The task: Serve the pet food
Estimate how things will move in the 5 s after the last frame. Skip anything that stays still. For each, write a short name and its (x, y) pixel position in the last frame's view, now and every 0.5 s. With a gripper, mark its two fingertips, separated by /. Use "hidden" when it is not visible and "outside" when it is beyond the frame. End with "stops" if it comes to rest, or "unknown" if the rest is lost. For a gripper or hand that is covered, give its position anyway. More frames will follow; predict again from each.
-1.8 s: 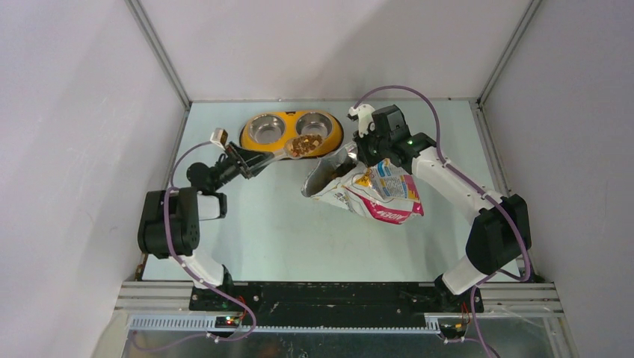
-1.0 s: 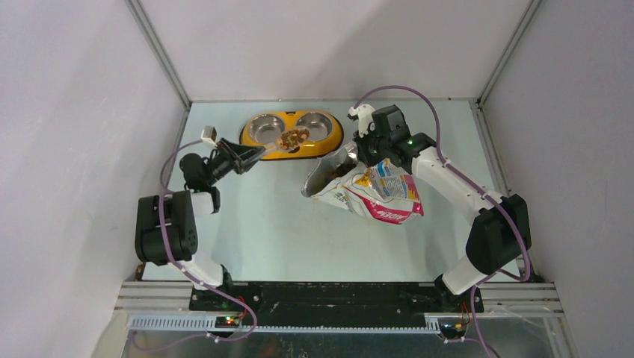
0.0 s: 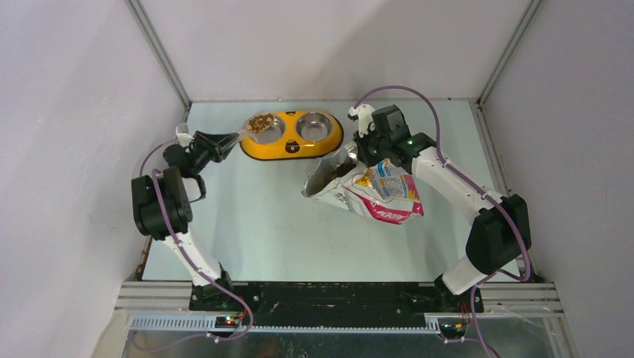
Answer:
robot's left gripper: (237, 137)/(236, 134) (233, 137)/(234, 134) (235, 140)/(235, 137) (238, 138)/(239, 135) (239, 137)/(241, 134) (239, 136)/(241, 133) (241, 135)/(243, 132) (241, 133)/(243, 130) (244, 127)/(247, 124) stops

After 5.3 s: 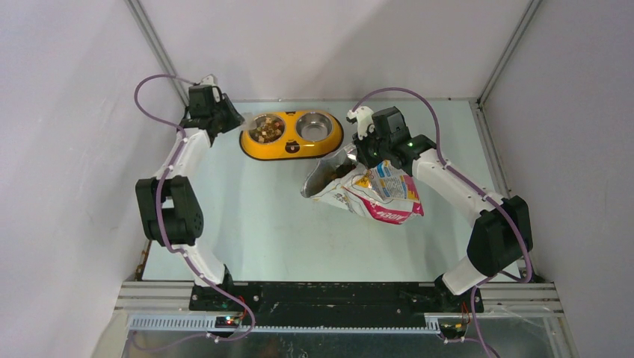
clear plastic scoop: (256, 125) (255, 120) (255, 115) (270, 121) (295, 149) (305, 159) (315, 169) (325, 173) (334, 171) (339, 169) (344, 169)
robot's left gripper: (239, 122)/(243, 120) (243, 120)/(248, 118) (247, 115)/(251, 114) (258, 122)/(262, 121) (274, 151)/(278, 152) (290, 166)/(294, 168) (300, 167)/(304, 169) (310, 173)/(314, 174) (320, 172)/(325, 173) (331, 173)/(335, 174) (340, 189)/(344, 189)

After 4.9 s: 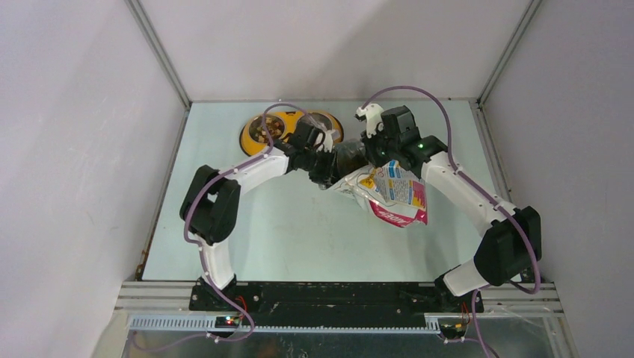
clear plastic scoop: (343, 169) (351, 172) (360, 174) (362, 174) (362, 173) (360, 172) stops
robot's left gripper: (339, 187)/(343, 188) (346, 194)/(349, 193) (355, 196)/(357, 195) (357, 192)/(358, 190) (345, 184)/(347, 182) (341, 180)/(342, 178) (341, 181)/(342, 179) (340, 184)/(342, 183) (341, 185)/(343, 183) (340, 183)/(341, 182) (336, 179)/(337, 177)
robot's right gripper: (366, 156)/(366, 156) (372, 159)/(372, 159) (384, 160)/(384, 160) (383, 162)/(383, 162) (384, 161)/(384, 161) (380, 162)/(380, 162) (369, 168)/(369, 168) (365, 171)/(365, 171) (360, 176)/(360, 176) (367, 172)/(367, 172) (372, 168)/(372, 168)

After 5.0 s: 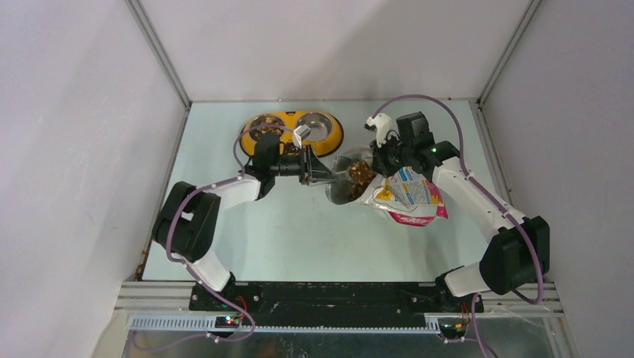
clear plastic scoop: (356, 173) (353, 173) (351, 171) (348, 170) (346, 165) (341, 160) (335, 150) (327, 142) (320, 133) (315, 129) (310, 125)
robot's left gripper: (336, 179)/(337, 177) (332, 178)/(333, 176) (327, 178)/(327, 176) (323, 177)/(323, 176) (320, 174)/(320, 172) (315, 171)/(316, 169) (309, 162)/(309, 161) (304, 156)/(304, 154) (300, 147)/(300, 145) (297, 141)/(298, 139) (295, 137)/(296, 135)

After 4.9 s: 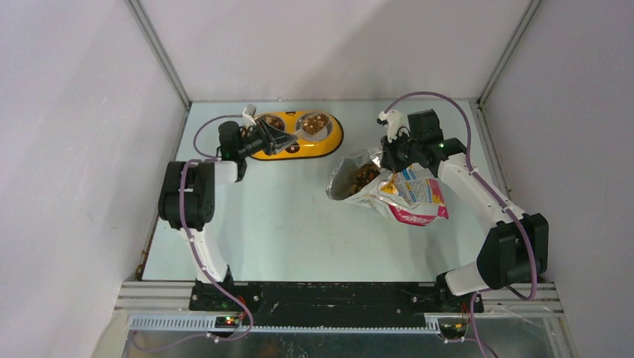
clear plastic scoop: (311, 126) (308, 122) (305, 123) (303, 124) (302, 124) (304, 125) (304, 125) (303, 126) (302, 125) stops

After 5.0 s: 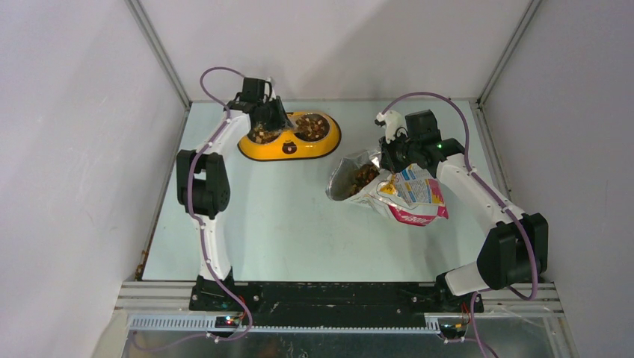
robot's left gripper: (288, 129)/(292, 127) (286, 128)/(290, 127) (286, 127)/(291, 126) (289, 129)/(293, 129) (291, 130)/(296, 129) (289, 126)/(294, 125) (288, 127)/(292, 126) (286, 120)/(291, 121) (286, 129)/(291, 129) (278, 135)/(282, 134) (285, 145)/(288, 145)

